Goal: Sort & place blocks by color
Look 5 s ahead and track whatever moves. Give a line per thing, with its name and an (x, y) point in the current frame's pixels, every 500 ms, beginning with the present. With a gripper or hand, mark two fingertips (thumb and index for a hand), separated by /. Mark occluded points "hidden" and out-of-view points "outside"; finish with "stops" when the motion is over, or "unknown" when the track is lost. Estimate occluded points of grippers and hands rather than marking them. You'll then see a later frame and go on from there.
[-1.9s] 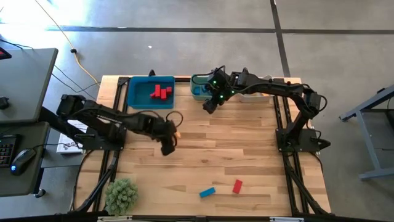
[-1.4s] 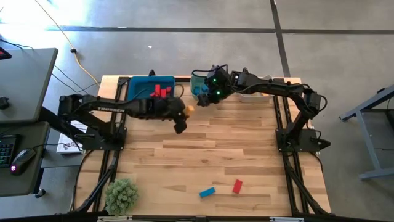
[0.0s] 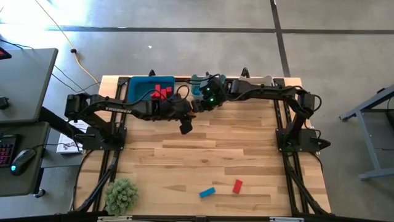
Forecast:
orange block: (191, 112) (192, 111) hidden hidden hidden (248, 93) hidden hidden (248, 93) stops
robot's left gripper: (194, 111)/(195, 115) (193, 107)/(196, 113) (190, 99)/(194, 106) (188, 94)/(192, 101) (185, 90)/(190, 96) (184, 88)/(189, 95) (185, 89)/(189, 96) (187, 99)/(191, 106) (190, 108)/(193, 115) (191, 112)/(194, 120) (191, 114)/(195, 121)
robot's right gripper: (193, 111)/(197, 110) (195, 109)/(198, 108) (210, 97)/(213, 96) (235, 81)/(239, 79) (248, 82)/(252, 80) (250, 87)/(256, 83) (243, 102)/(249, 99) (239, 124)/(243, 118) (241, 147)/(242, 139) (245, 169)/(239, 160) (247, 186)/(239, 179)

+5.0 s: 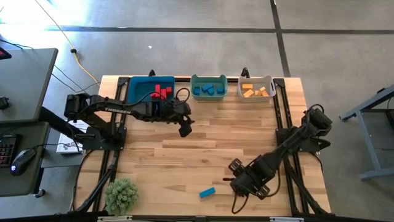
red block: hidden hidden hidden hidden (236, 187) (218, 175) (204, 141) (202, 123) (197, 114) (195, 108) (194, 107)
robot's left gripper: (191, 114)/(195, 121) (192, 118)/(194, 125) (191, 118)/(194, 126) (191, 118)/(194, 126) (191, 118)/(194, 125) (191, 120)/(195, 126) (192, 117)/(196, 121) (193, 110)/(196, 113) (192, 110)/(195, 112) (191, 108)/(195, 110) (193, 107)/(194, 108)
robot's right gripper: (247, 186)/(239, 179) (245, 187)/(237, 180) (243, 188)/(235, 182) (242, 188)/(234, 183) (240, 188)/(236, 185) (222, 176)/(220, 172) (208, 145)/(208, 141) (206, 126)/(207, 122) (202, 115)/(202, 110) (197, 110)/(197, 106) (196, 109)/(196, 105)

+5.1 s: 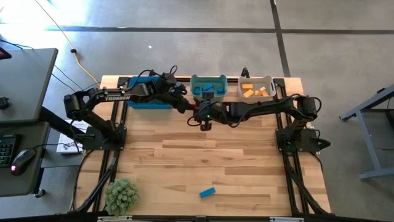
red block: (194, 107) (183, 99) (176, 94) hidden hidden (161, 102) hidden hidden hidden hidden hidden
robot's left gripper: (193, 108)/(194, 108) (186, 100)/(186, 101) (170, 91)/(171, 92) (160, 94)/(161, 94) (159, 93)/(161, 95) (162, 98)/(165, 101) (166, 104)/(169, 107) stops
robot's right gripper: (196, 109)/(196, 104) (194, 113)/(196, 106) (193, 124)/(196, 118) (197, 143)/(198, 137) (202, 160)/(202, 153) (204, 168)/(205, 162) (208, 184)/(206, 174) (211, 196)/(208, 186) (211, 195)/(208, 186) (209, 192)/(208, 189) (206, 171)/(205, 168)

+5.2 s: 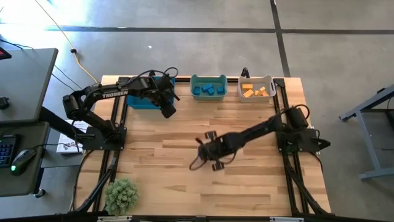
robot's left gripper: (167, 105)/(169, 108) (168, 108)/(171, 111) (169, 109)/(171, 113) (176, 111)/(178, 114) (174, 110)/(176, 114) (168, 122)/(168, 126) (162, 131)/(161, 135) (159, 128)/(158, 133) (159, 122)/(159, 126) (158, 117)/(159, 121) (158, 117)/(159, 121)
robot's right gripper: (207, 156)/(207, 153) (208, 117)/(208, 115) (213, 93)/(214, 90) (216, 86)/(218, 81) (214, 87)/(216, 81) (210, 87)/(213, 81) (209, 93)/(212, 88) (219, 97)/(222, 92) (252, 97)/(255, 90) (270, 100)/(272, 94) (258, 122)/(256, 116)

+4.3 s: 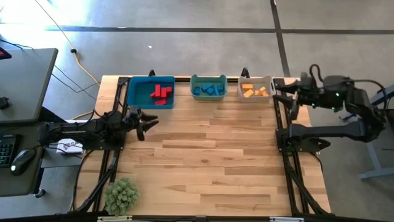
human hand: outside outside outside outside outside outside outside outside (2, 166)/(7, 159) (9, 164)/(21, 152) (10, 164)/(22, 154)
robot's right gripper: (270, 95)/(273, 88) (262, 112)/(262, 106) (252, 128)/(250, 121) (247, 131)/(246, 125) (245, 130)/(244, 124) stops

